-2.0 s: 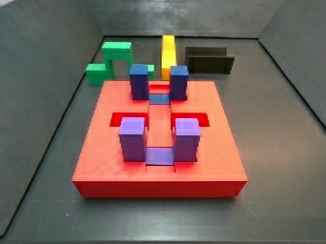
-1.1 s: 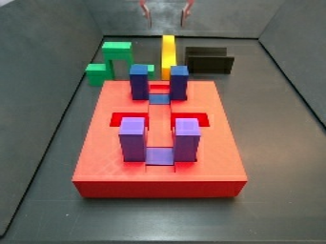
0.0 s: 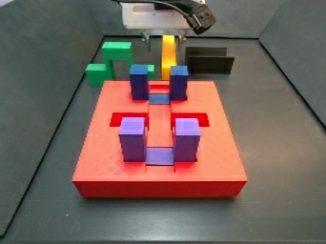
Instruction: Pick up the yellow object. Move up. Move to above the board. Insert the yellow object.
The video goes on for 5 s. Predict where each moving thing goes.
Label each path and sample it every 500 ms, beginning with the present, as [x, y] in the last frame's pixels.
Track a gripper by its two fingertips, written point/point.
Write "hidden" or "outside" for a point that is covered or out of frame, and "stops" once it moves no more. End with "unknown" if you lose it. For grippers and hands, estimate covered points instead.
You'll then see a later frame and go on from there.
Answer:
yellow bar: [169, 57] [169, 57] [169, 57] [169, 57] [169, 57] [167, 56] [164, 56] [162, 55] [160, 57] [161, 20] hidden
gripper: [178, 50]/[150, 50] [180, 40]/[150, 41] [181, 46]/[152, 46] [178, 50]/[149, 50] [177, 55]/[149, 55] [169, 59]/[156, 58] [170, 57]/[157, 57] [169, 57]/[156, 57] [167, 58]/[155, 58] [170, 39]/[157, 40] outside

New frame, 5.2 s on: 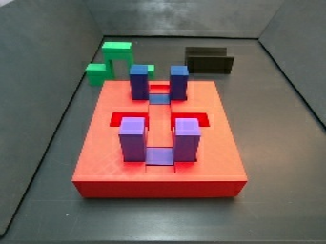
yellow bar: hidden hidden hidden hidden [146, 9] [153, 50] [154, 76] [155, 84] [161, 92] [159, 99] [158, 107]
gripper: outside outside outside outside [166, 2]/outside [169, 54]/[143, 52] [167, 77]/[142, 76] [168, 82]/[143, 82] [173, 87]/[148, 86] [173, 92]/[149, 91] [169, 101]/[146, 101]

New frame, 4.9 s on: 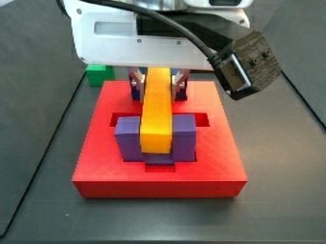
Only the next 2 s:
yellow bar: [157, 105] [158, 114] [159, 122] [160, 124] [162, 127]
gripper: [169, 100]/[146, 99] [169, 111]/[147, 110] [170, 117]/[148, 116] [170, 118]/[147, 118] [171, 120]/[149, 120]

